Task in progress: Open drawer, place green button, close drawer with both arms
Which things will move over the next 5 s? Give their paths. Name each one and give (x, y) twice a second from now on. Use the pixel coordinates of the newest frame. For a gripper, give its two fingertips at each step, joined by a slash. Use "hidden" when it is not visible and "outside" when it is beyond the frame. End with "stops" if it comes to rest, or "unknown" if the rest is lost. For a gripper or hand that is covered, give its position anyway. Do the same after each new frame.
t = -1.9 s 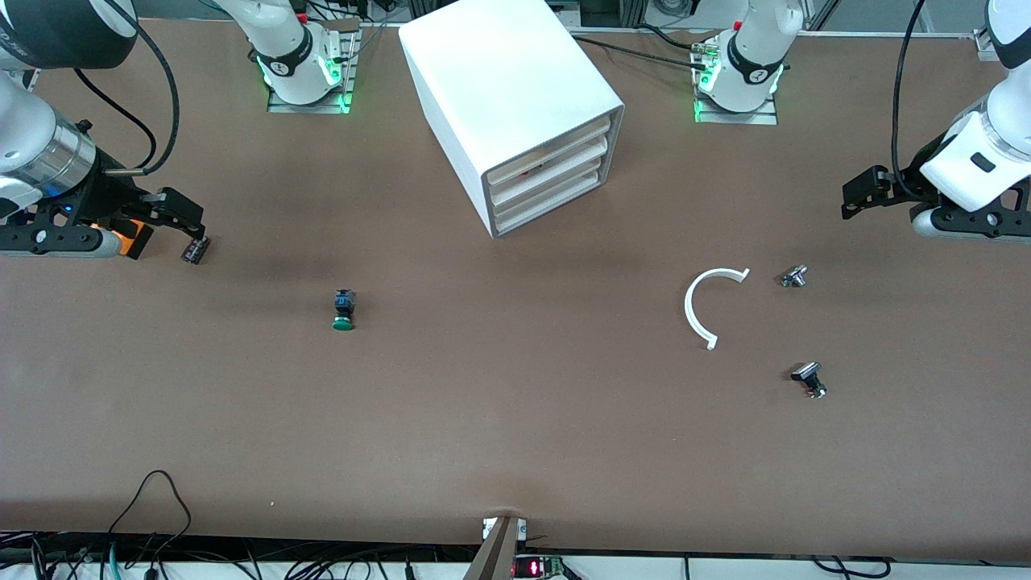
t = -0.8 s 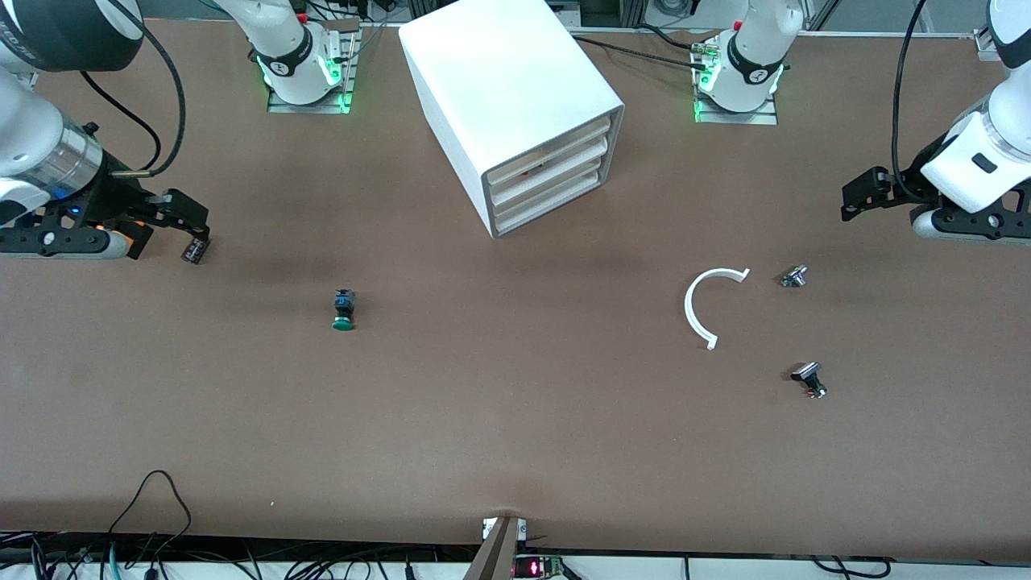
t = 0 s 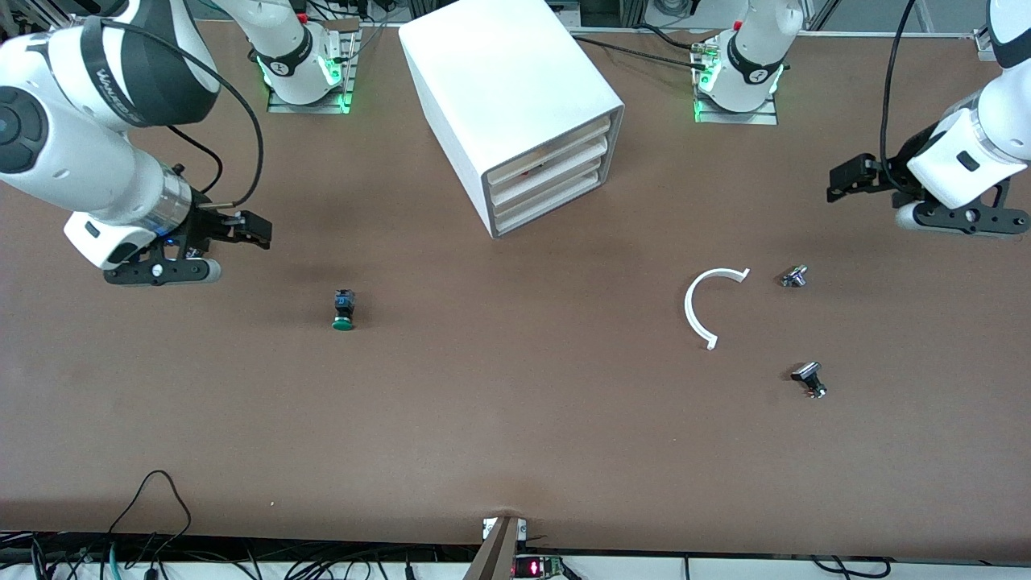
green push button: (343, 309) (343, 309) (343, 309) (343, 309) (343, 309) (343, 309) (346, 313) (362, 315) (381, 315) (401, 316) (435, 313)
white drawer: (532, 160) (532, 160) (532, 160) (532, 160) (532, 160) (532, 160) (532, 160) (532, 160) (532, 160) (532, 160) (545, 183)
robot's left gripper: (828, 196)/(888, 201) (783, 147)/(831, 163) (740, 175)/(761, 200) (661, 216)/(669, 241) (615, 203)/(617, 229) (588, 189)/(588, 203) (580, 186)/(580, 198) (571, 177)/(570, 188) (565, 175)/(564, 183) (564, 177)/(563, 181) (579, 204)/(579, 208)
robot's right gripper: (209, 246)/(265, 244) (252, 278)/(302, 274) (286, 296)/(331, 292) (307, 297)/(349, 293) (322, 300)/(362, 295) (329, 302)/(362, 298) (339, 306)/(353, 304) (348, 305)/(363, 303) (374, 296)/(389, 300) (405, 299)/(419, 307) (424, 304)/(437, 314)

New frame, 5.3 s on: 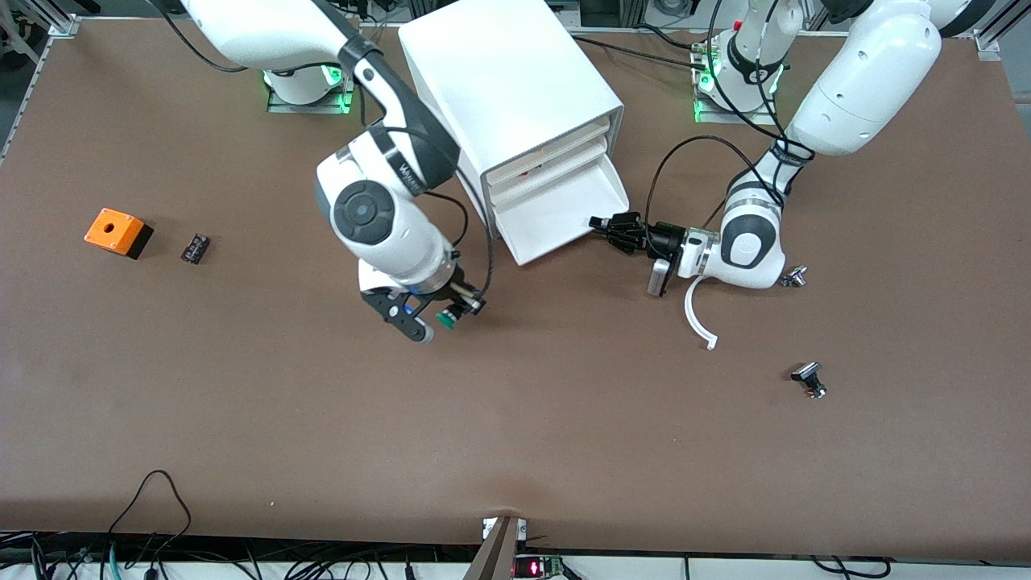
green push button: (456, 311) (518, 280) (560, 258) (575, 248) (577, 246) (577, 244) (577, 243) (577, 243) (577, 243) (577, 243) (570, 230)
robot's left gripper: (589, 224)/(589, 227) (601, 238)/(602, 246) (617, 242)/(623, 260) (643, 245)/(664, 258) (687, 256)/(725, 256) (743, 288)/(791, 286) (719, 307)/(766, 295) (674, 319)/(716, 300) (602, 291)/(638, 269) (587, 272)/(621, 252) (575, 250)/(611, 233)
robot's right gripper: (460, 293)/(473, 303) (526, 264)/(537, 276) (571, 242)/(581, 253) (580, 233)/(590, 244) (575, 226)/(595, 248) (541, 247)/(573, 277) (443, 289)/(489, 308) (354, 304)/(407, 312) (260, 291)/(316, 297) (180, 259)/(237, 266) (160, 243)/(218, 248)

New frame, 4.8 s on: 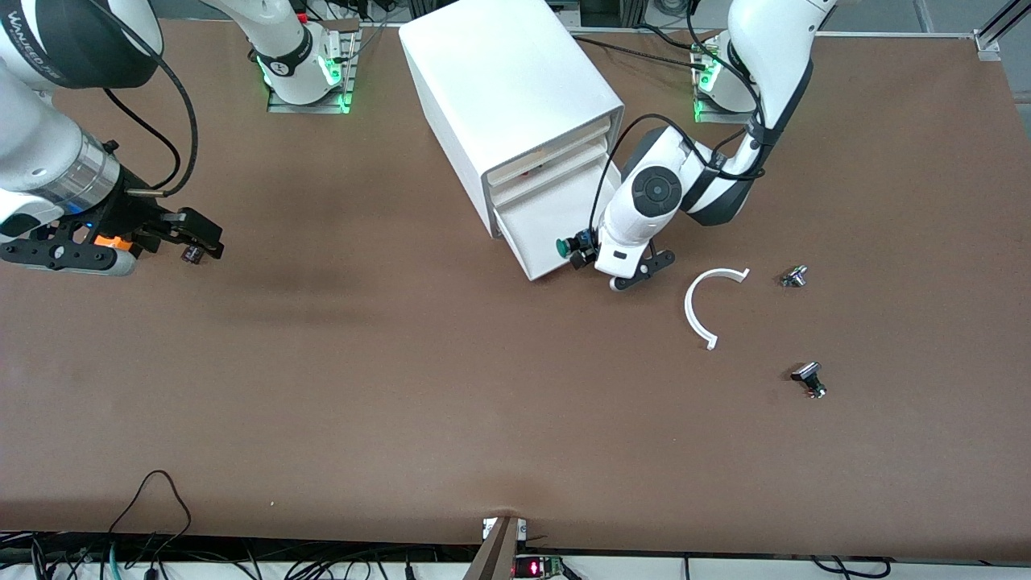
green push button: (577, 243) (563, 217) (554, 205) (546, 194) (543, 189) stops
white drawer: (564, 214) (550, 189) (543, 178) (536, 167) (533, 162) stops
robot's left gripper: (581, 262)/(616, 243) (568, 234)/(605, 218) (560, 222)/(597, 206) (551, 210)/(588, 196) (548, 205)/(585, 191) (547, 203)/(585, 189) (546, 200)/(583, 187) (546, 203)/(584, 190) (612, 226)/(656, 214) (717, 236)/(772, 234) (804, 223)/(868, 232)
robot's right gripper: (160, 247)/(218, 253) (159, 238)/(218, 242) (154, 238)/(214, 240) (136, 238)/(197, 239) (117, 214)/(180, 217) (132, 208)/(194, 212) (131, 206)/(193, 210) (136, 207)/(197, 212) (140, 208)/(201, 212) (141, 215)/(201, 219) (135, 214)/(195, 220)

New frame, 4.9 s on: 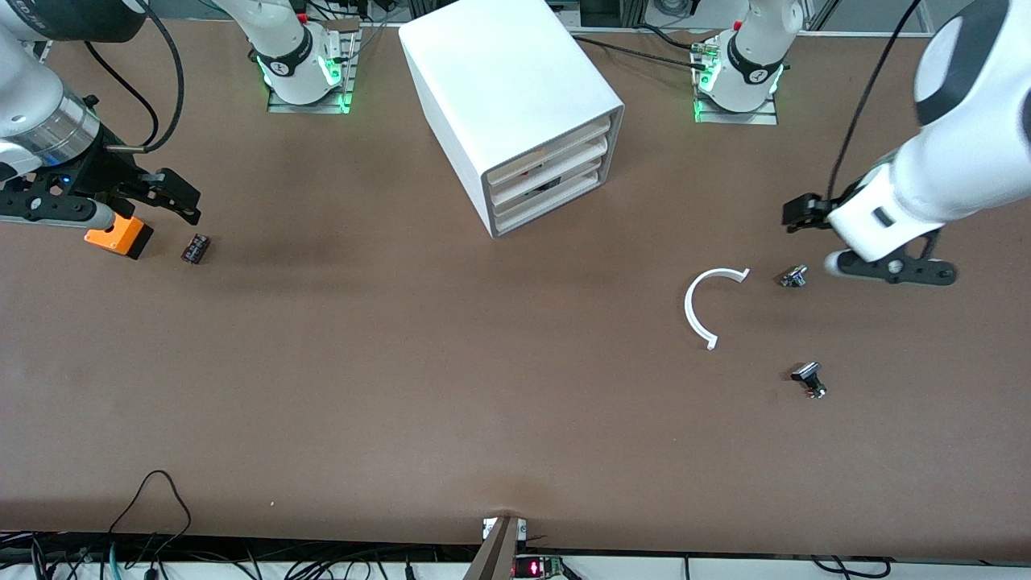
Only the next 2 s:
robot's left gripper: (789, 227)/(852, 234) (861, 228)/(923, 242) (849, 229)/(914, 243) (854, 214)/(919, 228) (856, 219)/(921, 233)

